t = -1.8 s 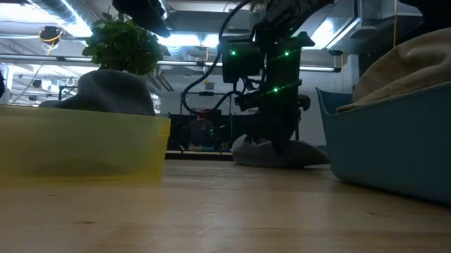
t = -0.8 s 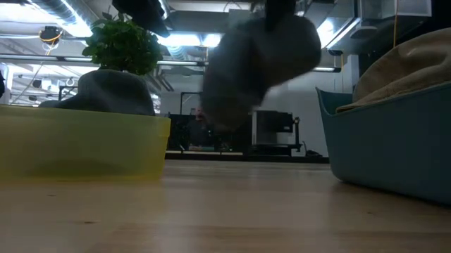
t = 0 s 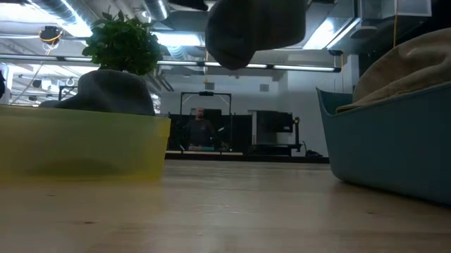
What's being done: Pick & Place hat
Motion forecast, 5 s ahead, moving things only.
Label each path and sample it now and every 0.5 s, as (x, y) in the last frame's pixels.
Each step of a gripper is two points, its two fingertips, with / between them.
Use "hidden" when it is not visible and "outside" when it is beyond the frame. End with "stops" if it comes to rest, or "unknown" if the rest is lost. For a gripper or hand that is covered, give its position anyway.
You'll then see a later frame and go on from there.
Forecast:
grey baseball cap: (254, 23) (249, 18) (246, 15) (248, 18) (231, 21) (196, 17) (175, 10) (154, 4) (117, 12) (79, 38) (76, 48)
robot's left gripper: (206, 11)/(208, 11) (209, 22)/(216, 20) (216, 23)/(223, 19) (223, 18)/(223, 18) outside outside outside outside outside outside outside
robot's right gripper: outside outside outside outside outside outside outside outside (294, 11)/(292, 16) (301, 24)/(298, 28) (299, 25)/(297, 29)

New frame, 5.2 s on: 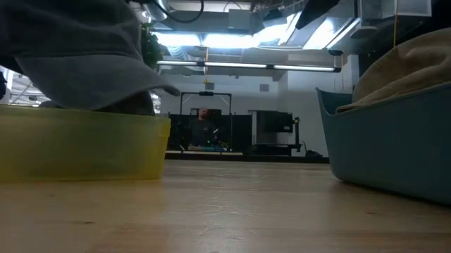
grey baseball cap: (76, 49) (76, 53) (65, 56) (62, 67) (59, 71) (70, 72) (70, 85) (76, 83) (82, 73) (80, 84) (90, 87)
robot's left gripper: (99, 2)/(99, 2) outside outside (69, 4)/(69, 4) (38, 14)/(38, 14) (82, 22)/(82, 22) (96, 56)/(94, 55) (94, 39)/(94, 39) (76, 34)/(76, 34) (81, 54)/(81, 54) (110, 65)/(108, 65)
robot's right gripper: (299, 25)/(296, 29) (299, 25)/(296, 29) (299, 26)/(296, 29) (299, 26)/(297, 29) (295, 29)/(294, 32) (291, 31)/(291, 34) (293, 31)/(293, 35) stops

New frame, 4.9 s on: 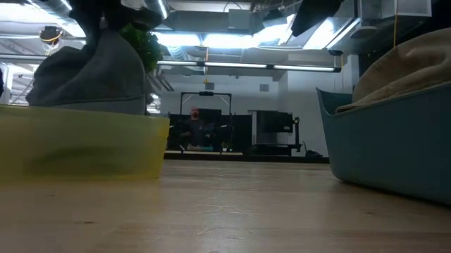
blue plastic bin: (391, 143) (391, 143) (391, 143) (391, 143) (391, 143) (391, 143) (391, 140) (392, 130) (392, 123) (395, 131) (395, 131)
tan cap: (405, 79) (405, 79) (405, 79) (405, 79) (405, 79) (405, 79) (404, 79) (398, 81) (393, 83) stops
robot's left gripper: (105, 64)/(104, 64) (115, 68)/(103, 64) (113, 69)/(93, 55) (132, 22)/(112, 0) outside outside outside outside outside (111, 20)/(95, 1) (112, 41)/(98, 27)
robot's right gripper: (292, 32)/(293, 36) (305, 40)/(303, 42) (325, 43)/(318, 46) (348, 56)/(339, 61) (346, 19)/(331, 32) outside/(345, 12) (337, 64)/(329, 68) (343, 103)/(339, 104) (343, 106)/(340, 108) (338, 84)/(335, 89) (335, 85)/(335, 88)

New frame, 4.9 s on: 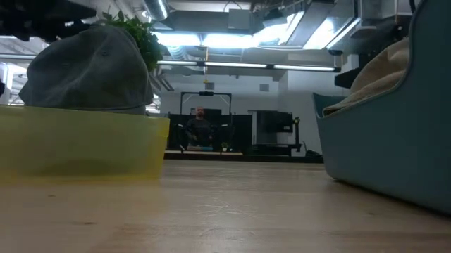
tan cap: (393, 84) (393, 84) (393, 84) (393, 84) (393, 84) (395, 84) (399, 84) (403, 83) stops
robot's left gripper: (113, 33)/(99, 17) (113, 20)/(97, 5) (123, 32)/(113, 21) (129, 78)/(130, 72) (126, 86)/(130, 82) stops
robot's right gripper: (335, 81)/(334, 85) (336, 90)/(336, 94) (336, 90)/(336, 93) (337, 97)/(337, 100) (338, 104)/(341, 104) (340, 107)/(345, 106) (340, 106)/(340, 107) (350, 107)/(343, 110) (353, 104)/(344, 108) stops

